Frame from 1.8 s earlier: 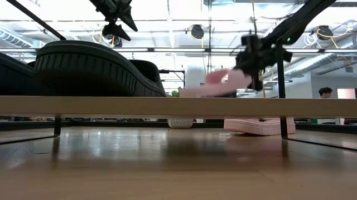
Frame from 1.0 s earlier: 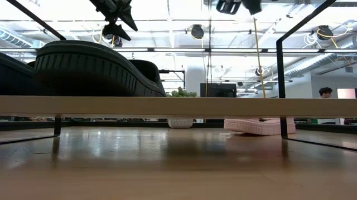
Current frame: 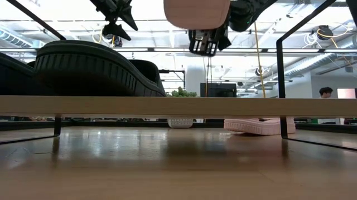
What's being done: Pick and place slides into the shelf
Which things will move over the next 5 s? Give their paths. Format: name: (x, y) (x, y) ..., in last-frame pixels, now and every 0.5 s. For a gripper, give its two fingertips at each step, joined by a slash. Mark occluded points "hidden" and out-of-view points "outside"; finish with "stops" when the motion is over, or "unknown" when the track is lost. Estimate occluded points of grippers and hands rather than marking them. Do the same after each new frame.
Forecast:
pink slide sandal: (197, 0) (197, 7) (207, 20) (202, 35) (214, 54) (209, 61) (206, 67) (206, 70) (211, 71) (215, 72) (216, 71)
robot's right gripper: outside (203, 13)/(203, 13) (209, 33)/(209, 33) (205, 53)/(205, 53) (209, 59)/(209, 59) (211, 65)/(211, 65) (210, 65)/(210, 65) (209, 67)/(209, 67) (210, 62)/(208, 72) (206, 66)/(202, 79) (204, 67)/(201, 80)

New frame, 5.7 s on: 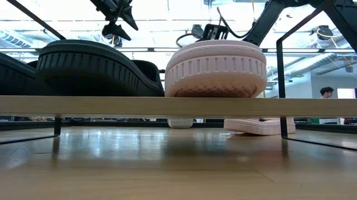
robot's right gripper: (193, 49)/(190, 57) (214, 17)/(213, 19) (224, 22)/(224, 22) (245, 62)/(245, 62) (268, 70)/(268, 71) (267, 81)/(267, 81) (270, 75)/(269, 77) (271, 65)/(269, 77) (268, 66)/(267, 77) (270, 79)/(271, 90) (277, 103)/(280, 113)

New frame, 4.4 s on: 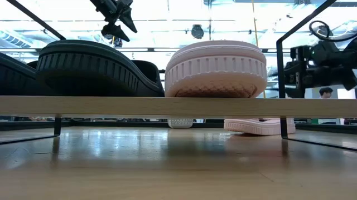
pink slide sandal: (259, 122) (259, 122) (259, 122) (259, 122) (259, 122) (258, 123) (257, 123) (257, 122) (237, 113) hidden (230, 0)
robot's right gripper: (269, 75)/(270, 86) (277, 101)/(280, 112) (278, 111)/(283, 121) (270, 112)/(275, 121) (261, 99)/(264, 109) (260, 100)/(264, 110) (260, 100)/(264, 110) (267, 105)/(270, 113) (254, 94)/(254, 95) (239, 44)/(239, 44) outside

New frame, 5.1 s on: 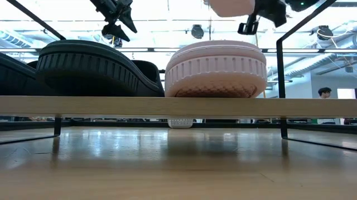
pink slide sandal: (230, 0) (240, 0) (263, 3) (305, 28) (314, 55) (315, 61) (317, 67) (317, 71) (317, 77) stops
robot's right gripper: outside outside outside (258, 28)/(258, 28) (256, 45)/(256, 45) (255, 54)/(255, 54) (253, 56)/(253, 56) (253, 57)/(253, 57) (249, 60)/(249, 67) (253, 53)/(253, 64) (253, 53)/(252, 65)

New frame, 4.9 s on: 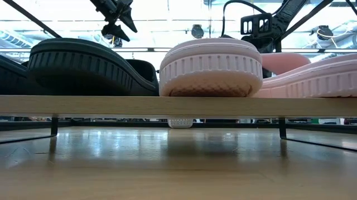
robot's left gripper: (130, 41)/(137, 33) (130, 41)/(137, 33) (132, 40)/(139, 31) (132, 40)/(139, 32) (132, 40)/(139, 32) (132, 40)/(139, 32) (130, 35)/(136, 24) outside outside outside outside
robot's right gripper: (253, 53)/(252, 65) (250, 59)/(250, 70) (250, 69)/(250, 80) (250, 75)/(249, 86) (247, 76)/(247, 86) (239, 76)/(240, 85) (215, 52)/(214, 59) outside/(232, 0) outside outside outside

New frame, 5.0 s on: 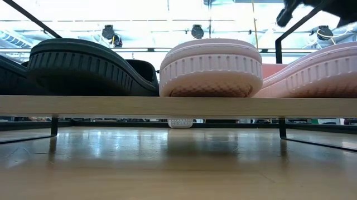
robot's left gripper: outside outside outside outside outside outside outside outside (85, 22)/outside (86, 48)/(75, 27) (85, 55)/(73, 36)

